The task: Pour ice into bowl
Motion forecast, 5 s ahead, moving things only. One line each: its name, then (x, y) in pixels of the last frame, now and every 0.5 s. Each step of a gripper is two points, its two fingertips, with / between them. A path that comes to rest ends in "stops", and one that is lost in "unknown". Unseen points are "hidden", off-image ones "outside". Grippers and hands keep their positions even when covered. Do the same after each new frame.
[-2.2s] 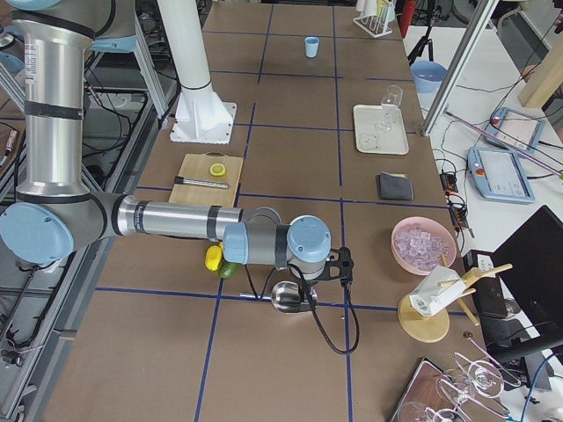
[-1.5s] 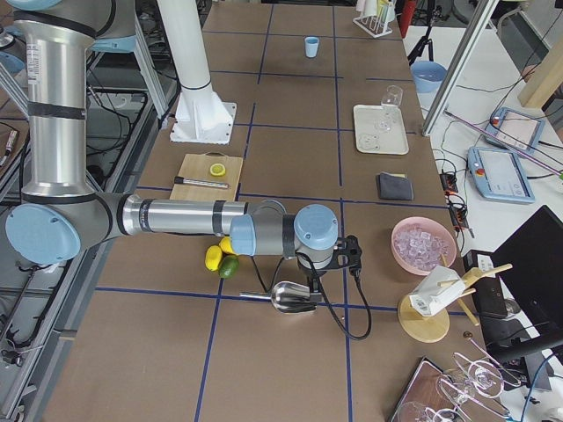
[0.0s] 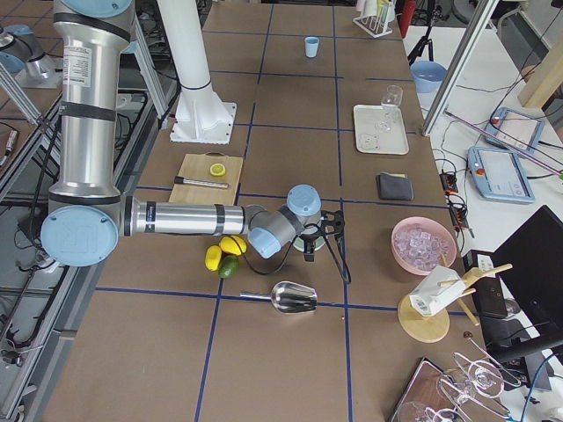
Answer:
pale green bowl: (308, 238) (306, 238) (305, 237) (307, 225) (317, 193) (327, 160) (330, 136) (324, 122) (318, 107) (314, 100) (313, 99)
robot's left gripper: outside outside/(324, 2) outside/(324, 3) outside/(323, 7) (319, 10)/(316, 18) (308, 16)/(305, 24) (302, 26)/(300, 34) (295, 37)/(294, 45) (299, 40)/(299, 48) (306, 41)/(307, 49) (309, 43)/(310, 51)
robot's right gripper: (312, 230)/(311, 255) (303, 239)/(302, 263) (303, 246)/(303, 255) (302, 245)/(302, 246) (308, 224)/(308, 225) (321, 182)/(321, 184) (322, 139)/(322, 140) (317, 119)/(317, 120) (311, 113)/(311, 114) (307, 110)/(307, 111) (306, 109)/(306, 109)

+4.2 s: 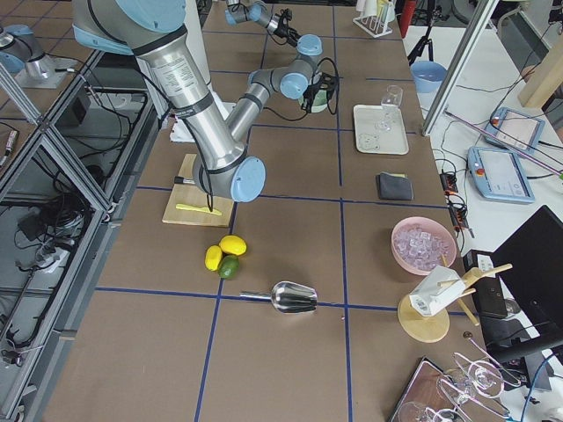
pale green bowl: (315, 100) (314, 99) (313, 98) (311, 98) (311, 97) (311, 97) (308, 95) stops
light blue cup: hidden hidden hidden (311, 47) (313, 46) (315, 46) (322, 39) (328, 32) (329, 31) (329, 31) (328, 36)
robot's left gripper: (303, 40)/(304, 47) (308, 42)/(309, 50) (310, 43)/(311, 51) (311, 41)/(312, 49) (313, 43)/(315, 51) (316, 44)/(317, 51) (327, 36)/(328, 43) (332, 28)/(332, 37) (333, 27)/(333, 36) (334, 26)/(332, 37) (332, 37)/(330, 48)
robot's right gripper: (309, 111)/(308, 112) (307, 110)/(306, 111) (307, 108)/(306, 109) (306, 108)/(306, 109) (306, 108)/(306, 109) (306, 108)/(305, 109) (305, 105)/(304, 106) (300, 103)/(300, 104) (302, 99)/(300, 104) (306, 86)/(301, 101) (310, 94)/(304, 110)

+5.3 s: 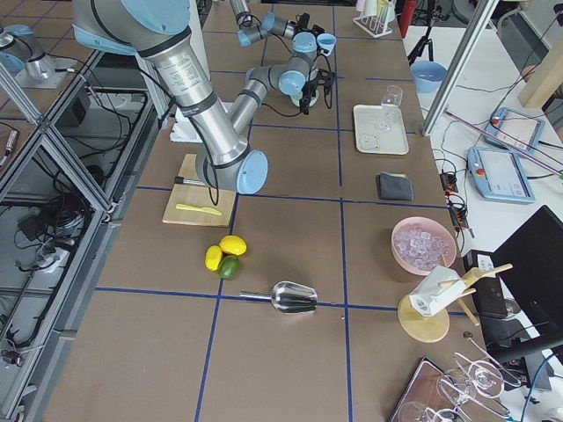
light blue cup: (325, 44) hidden hidden hidden hidden (309, 60) (309, 59) (309, 57) (308, 56) (305, 57) (303, 58)
robot's left gripper: (329, 47)/(326, 59) (323, 53)/(319, 67) (319, 54)/(315, 67) (315, 56)/(312, 67) (314, 57)/(311, 66) (314, 61)/(312, 67) (314, 61)/(311, 66) (314, 55)/(311, 64) (313, 56)/(310, 66) (312, 55)/(309, 66) (312, 52)/(308, 63)
robot's right gripper: (316, 102)/(309, 119) (317, 117)/(312, 134) stops

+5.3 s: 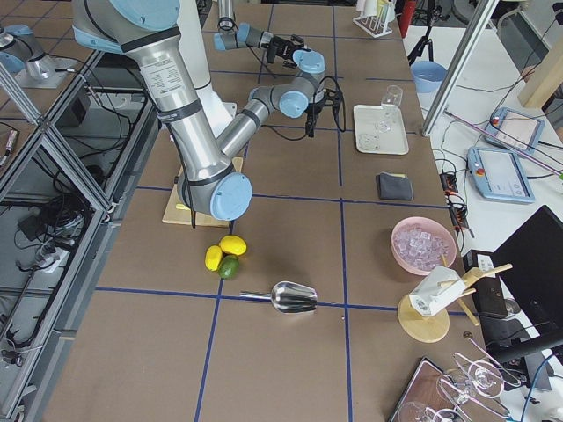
light blue cup: (302, 58) (301, 58) (301, 57) (300, 57) (302, 50) (308, 44) (315, 38) (320, 35) (320, 35) (320, 37) hidden
robot's left gripper: (311, 52)/(307, 65) (310, 57)/(304, 70) (308, 59)/(302, 70) (307, 55)/(302, 66) (309, 47)/(306, 57) (321, 32)/(321, 40) stops
robot's right gripper: (315, 118)/(311, 136) (315, 118)/(311, 136) (315, 118)/(311, 135) (312, 115)/(308, 133) (309, 111)/(305, 128) (306, 103)/(302, 119) (304, 95)/(300, 109) (304, 99)/(301, 112) (303, 104)/(302, 109) (303, 102)/(303, 102) (311, 99)/(311, 100)

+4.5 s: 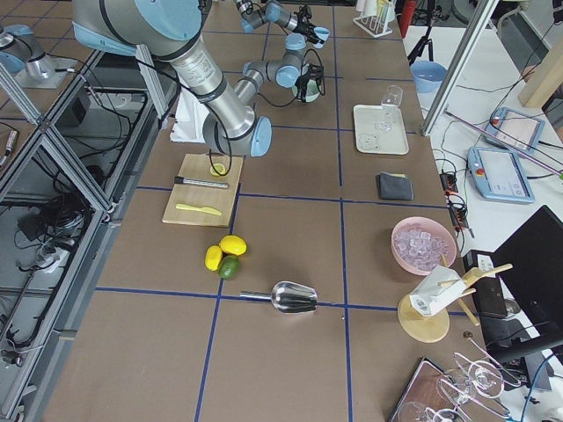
pale green bowl: (306, 91) (311, 95) (317, 99) (319, 106) (321, 114) (315, 138) (309, 164) (303, 197) (297, 218) (296, 225) (296, 230)
light blue cup: (320, 37) hidden hidden hidden (309, 48) stops
robot's left gripper: (322, 35)/(324, 42) (322, 35)/(324, 42) (316, 42)/(318, 48) (313, 45)/(315, 52) (311, 41)/(314, 51) (312, 30)/(313, 40) (324, 12)/(323, 25) (329, 6)/(326, 19) (329, 5)/(327, 19) (330, 5)/(327, 19) outside/(328, 10)
robot's right gripper: (303, 101)/(303, 102) (311, 100)/(311, 101) (316, 111)/(315, 112) (322, 117)/(321, 117) (320, 126)/(320, 127) (314, 144)/(314, 145) (309, 180)/(309, 182) (303, 214)/(303, 215) (296, 237)/(296, 239) (298, 235)/(299, 241) (304, 229)/(309, 253)

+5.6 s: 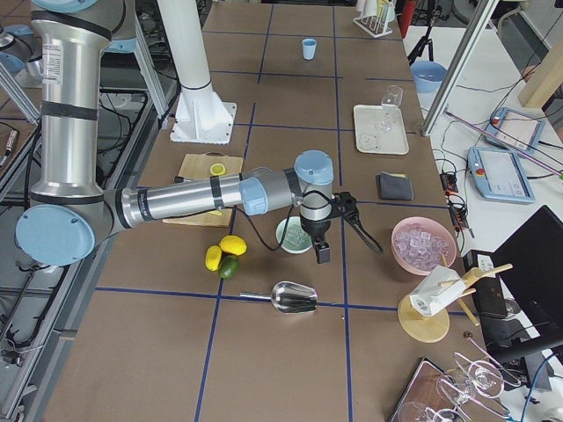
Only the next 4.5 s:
robot's left gripper: outside outside/(326, 0) outside/(308, 5) outside outside stops
robot's right gripper: (315, 239)/(326, 265) (308, 241)/(317, 271) (308, 241)/(315, 272) (305, 250)/(309, 282) (303, 256)/(305, 289) (305, 256)/(308, 289) (310, 263)/(313, 296) stops

